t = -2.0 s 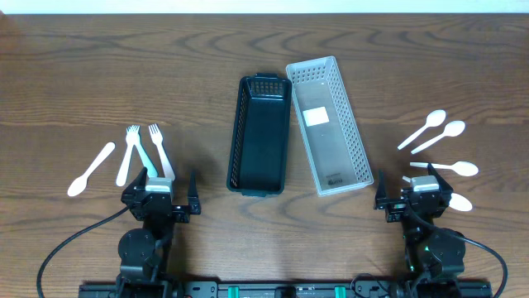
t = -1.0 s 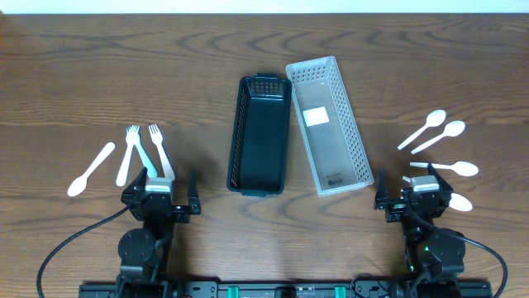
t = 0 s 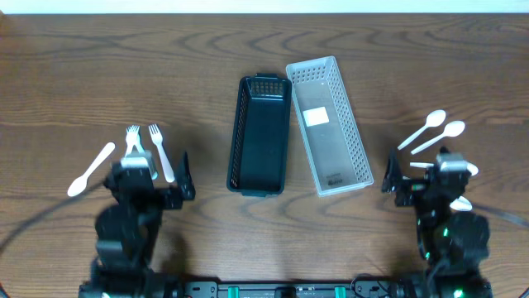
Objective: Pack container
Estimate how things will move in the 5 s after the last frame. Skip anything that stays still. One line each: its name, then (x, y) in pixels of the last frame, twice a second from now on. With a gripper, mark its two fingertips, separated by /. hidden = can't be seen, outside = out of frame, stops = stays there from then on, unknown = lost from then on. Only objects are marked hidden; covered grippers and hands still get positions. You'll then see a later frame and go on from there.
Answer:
white perforated basket: (329, 126) (329, 126) (329, 126) (327, 127) (317, 130) stops
robot's left gripper: (137, 153)/(184, 152) (144, 143)/(191, 140) (180, 138)/(184, 137) (193, 152)/(194, 152) (208, 155)/(209, 155) (222, 159)/(223, 160) (227, 162)/(228, 162) (181, 141)/(214, 143) (135, 130)/(176, 121) (153, 140)/(189, 132) (152, 148)/(187, 136)
robot's right gripper: (390, 146)/(440, 145) (372, 110)/(413, 106) (377, 123)/(377, 123) (365, 139)/(365, 139) (347, 144)/(350, 143) (346, 144)/(348, 144) (346, 144)/(348, 143) (331, 142)/(360, 135) (329, 139)/(361, 131) (331, 141)/(363, 133) (332, 143)/(364, 134)

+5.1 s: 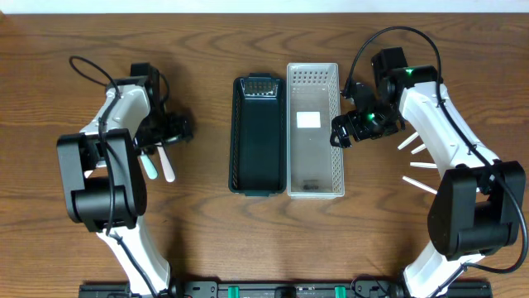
white plastic fork: (162, 152) (165, 153) (170, 152) (173, 143) (189, 138) (228, 144) (253, 147) (258, 149) stops
robot's left gripper: (153, 153)/(187, 141) (160, 151)/(180, 144) (170, 147)/(172, 147) (170, 143)/(172, 143) (183, 123)/(184, 123) (242, 132)/(243, 132) (259, 134)/(260, 134) (243, 136)/(266, 146) (106, 108)/(155, 105) (53, 161)/(90, 135) (103, 182)/(91, 150)
robot's right gripper: (332, 143)/(364, 134) (337, 142)/(359, 137) (342, 141)/(354, 139) (344, 140)/(353, 138) (357, 127)/(384, 126) (393, 95)/(434, 105) (393, 100)/(434, 109) (392, 100)/(434, 110) (392, 104)/(434, 112) stops

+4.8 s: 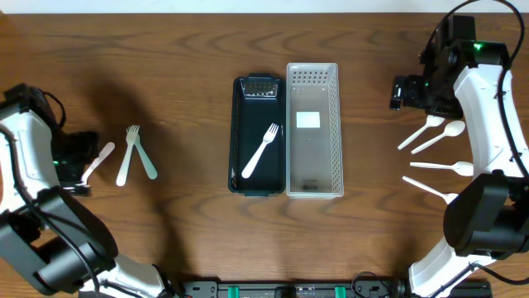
white plastic spoon: (90, 170) (90, 170) (91, 170) (91, 170) (92, 170) (92, 171) (88, 161) (99, 113) (201, 100) (249, 136) (252, 143)
robot's left gripper: (91, 195)/(97, 159) (97, 175)/(79, 149) (96, 190)/(78, 167) (97, 190)/(79, 169) (90, 183)/(83, 175) (88, 180)/(86, 179) (86, 172)/(85, 170) (72, 94)/(72, 93) (207, 87)/(208, 87) (253, 126)/(254, 126) (242, 126)/(263, 135)

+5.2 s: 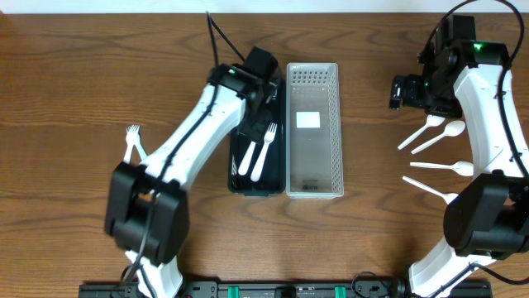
white plastic fork: (128, 156) (128, 156) (128, 156) (128, 156) (128, 156) (128, 156) (125, 156) (123, 156) (123, 156) (122, 156) (137, 146)
robot's left gripper: (232, 122)/(255, 132) (42, 101)/(94, 89) (82, 148)/(119, 140) (89, 152)/(124, 150) (94, 153)/(128, 151) (98, 154)/(132, 151) (108, 157)/(136, 156) (116, 156)/(129, 155) (119, 156)/(127, 155) (121, 156)/(124, 156) (117, 140)/(120, 140)

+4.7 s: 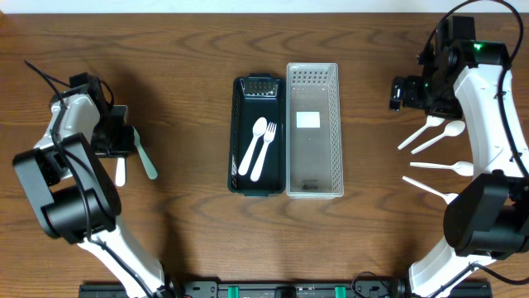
white plastic fork: (122, 156) (151, 136) (211, 114) (255, 115) (261, 138) stops
robot's left gripper: (120, 155)/(123, 155) (139, 134)/(142, 135) (236, 84)/(239, 85) (257, 116)/(260, 116) (252, 134)/(265, 135) (226, 98)/(250, 104) (68, 112)/(101, 92) (107, 146)/(135, 129) (119, 143)/(145, 128) (120, 140)/(146, 126) (127, 142)/(147, 130)

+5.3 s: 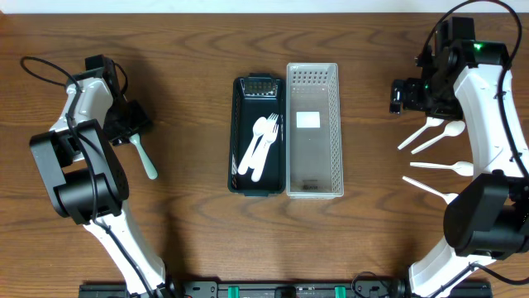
mint green plastic fork: (142, 152) (144, 152) (145, 152) (146, 151) (177, 151) (228, 146) (260, 151) (260, 163) stops
robot's left gripper: (128, 142)/(147, 131) (133, 140)/(145, 133) (135, 139)/(144, 134) (136, 139)/(143, 135) (139, 144)/(147, 141) (225, 116)/(234, 117) (260, 124)/(268, 125) (250, 130)/(270, 134) (153, 100)/(198, 95) (103, 113)/(145, 94) (106, 113)/(147, 95)
robot's right gripper: (391, 109)/(433, 115) (391, 109)/(433, 115) (391, 110)/(433, 116) (391, 110)/(433, 116) (391, 110)/(433, 116) (391, 110)/(433, 117) (391, 113)/(433, 119) (391, 112)/(433, 119) (416, 65)/(462, 79) (422, 68)/(453, 98) (404, 104)/(432, 129)

